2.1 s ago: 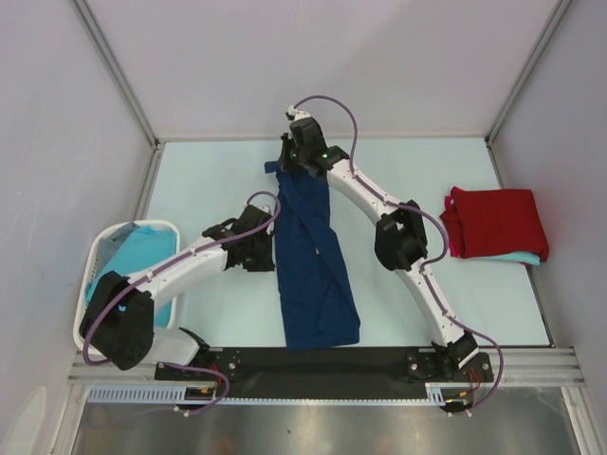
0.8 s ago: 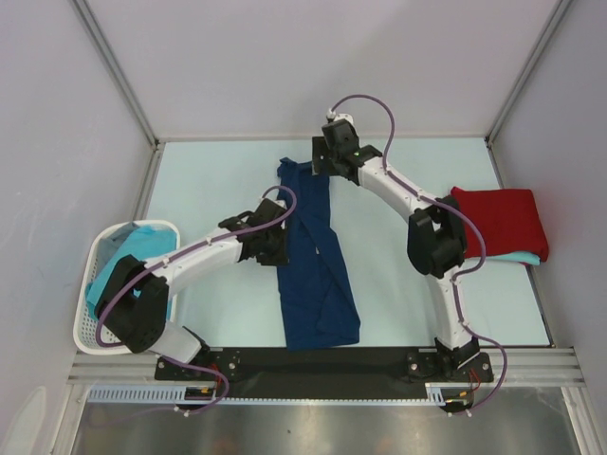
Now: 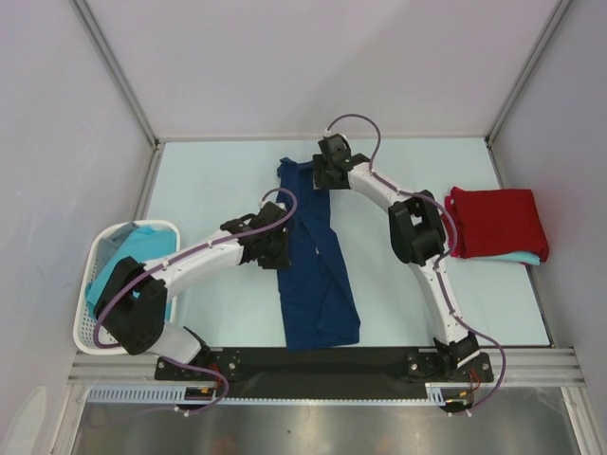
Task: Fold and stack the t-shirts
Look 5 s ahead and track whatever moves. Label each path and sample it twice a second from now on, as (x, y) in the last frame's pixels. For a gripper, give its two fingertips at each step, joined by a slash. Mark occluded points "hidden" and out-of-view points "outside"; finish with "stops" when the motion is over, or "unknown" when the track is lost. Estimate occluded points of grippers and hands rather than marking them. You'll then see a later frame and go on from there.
navy blue t-shirt: (312, 260) (312, 260) (312, 260) (318, 255) (324, 249) stops
robot's left gripper: (283, 267)/(287, 267) (283, 268)/(288, 267) (284, 268)/(288, 268) (284, 269)/(288, 269) (285, 271)/(289, 271) (288, 270)/(292, 270) (284, 276)/(289, 276) (280, 271)/(285, 271) (283, 283)/(296, 285) (282, 267)/(313, 271) (296, 266)/(325, 268)
robot's right gripper: (319, 186)/(337, 186) (327, 188)/(333, 188) (328, 189)/(328, 189) (337, 185)/(337, 185) (356, 179)/(356, 179) (350, 174)/(370, 176) (354, 220)/(374, 220) (335, 273)/(354, 269) (333, 275)/(352, 273) (352, 240)/(376, 243) (348, 229)/(386, 232)

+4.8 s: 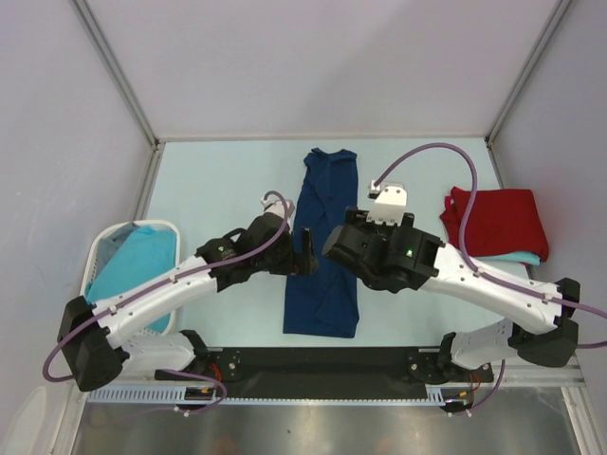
robot's left gripper: (286, 262)/(317, 264) (297, 263)/(326, 267) (305, 282)/(329, 291) (313, 298)/(332, 308) (324, 305)/(327, 306) (321, 311)/(321, 311) (309, 316)/(309, 316) (301, 323)/(301, 323) (298, 313)/(300, 313) (288, 295)/(298, 298) (284, 294)/(294, 296)
robot's right gripper: (355, 231)/(389, 235) (346, 224)/(385, 224) (355, 218)/(391, 220) (359, 219)/(393, 218) (359, 216)/(393, 216) (357, 212)/(389, 212) (349, 212)/(381, 212) (344, 214)/(375, 214) (334, 204)/(364, 204) (337, 206)/(345, 206) (328, 222)/(336, 221)

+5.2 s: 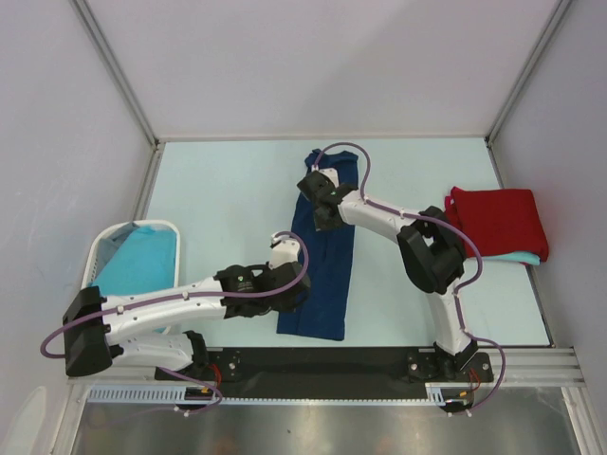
robot's left gripper: (283, 295)/(293, 298) (280, 298)/(290, 300) (280, 298)/(290, 301) (280, 299)/(290, 301) (280, 299)/(290, 302) (286, 295)/(296, 297) (287, 295)/(297, 297) (316, 295)/(326, 299) (312, 309)/(320, 313) (297, 318)/(304, 321) (287, 303)/(297, 307)
robot's right gripper: (326, 226)/(334, 225) (331, 230)/(332, 229) (329, 223)/(329, 223) (326, 215)/(326, 215) (314, 216)/(337, 213) (351, 203)/(366, 204) (332, 200)/(350, 200) (344, 202)/(363, 202) (348, 202)/(368, 202) (348, 202)/(367, 202) (340, 188)/(359, 189)

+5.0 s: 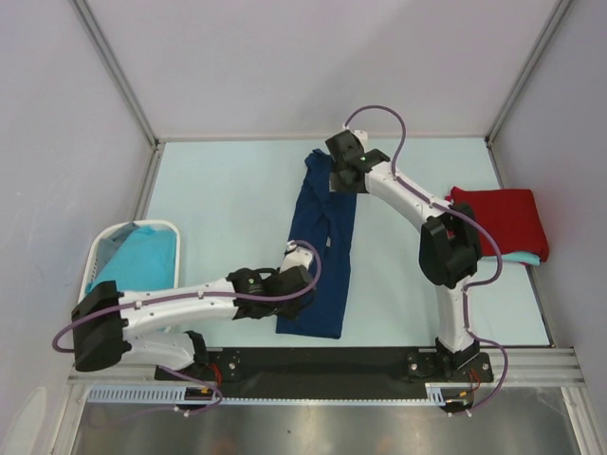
navy blue t-shirt: (321, 246) (321, 246) (321, 246) (321, 246) (321, 246) (321, 245) (322, 245) (322, 245) (324, 243) (328, 239) (334, 232)
robot's left gripper: (287, 303)/(297, 307) (300, 290)/(310, 294) (316, 290)/(325, 294) (319, 300)/(326, 304) (308, 314)/(314, 318) (307, 292)/(316, 297) (298, 282)/(307, 285) (293, 283)/(302, 286) (290, 285)/(299, 289) (290, 286)/(300, 289) (289, 291)/(299, 294)
robot's right gripper: (339, 188)/(359, 189) (344, 194)/(350, 194) (342, 194)/(342, 194) (350, 190)/(350, 190) (358, 185)/(358, 185) (349, 173)/(366, 176) (354, 186)/(370, 189) (349, 188)/(363, 190) (351, 192)/(358, 193) (358, 191)/(358, 191) (368, 176)/(368, 176)

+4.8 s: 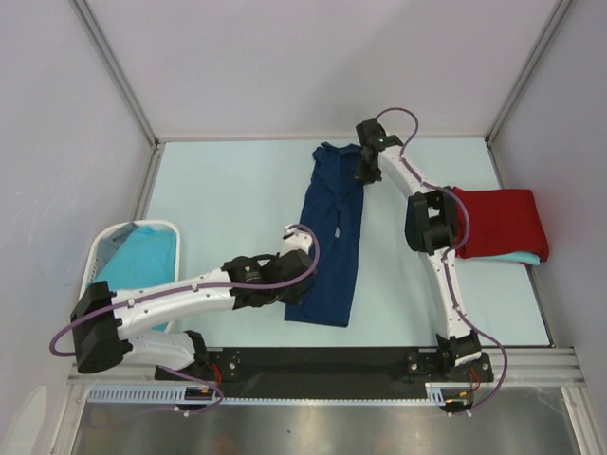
navy blue t-shirt: (330, 237) (338, 227) stops
robot's left gripper: (289, 287)/(299, 291) (292, 290)/(302, 293) (287, 268)/(298, 271) (285, 254)/(296, 256) (292, 265)/(302, 267) (294, 267)/(303, 269) (300, 264)/(309, 266) (296, 262)/(305, 263) (292, 268)/(301, 269) stops
robot's right gripper: (364, 183)/(364, 183) (371, 173)/(372, 173) (358, 179)/(381, 182) (359, 260)/(384, 261) (349, 281)/(372, 281) (349, 252)/(372, 253) (338, 212)/(357, 212) (348, 232)/(364, 230) (356, 281)/(370, 278) (343, 293)/(354, 290) (348, 298)/(349, 298)

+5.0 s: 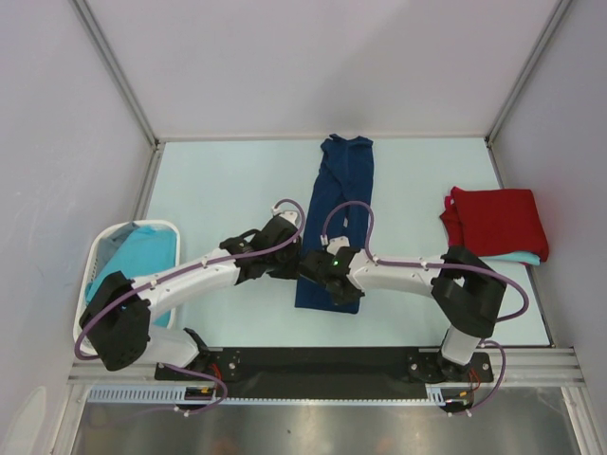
robot's right gripper: (348, 298)/(349, 298) (344, 305)/(357, 302) (350, 308)/(354, 307) (354, 310)/(354, 310) (362, 311)/(364, 311) (332, 304)/(345, 300) (333, 298)/(346, 294) (330, 290)/(345, 287) (338, 296)/(351, 293) (340, 295)/(340, 295) (343, 297)/(343, 297)

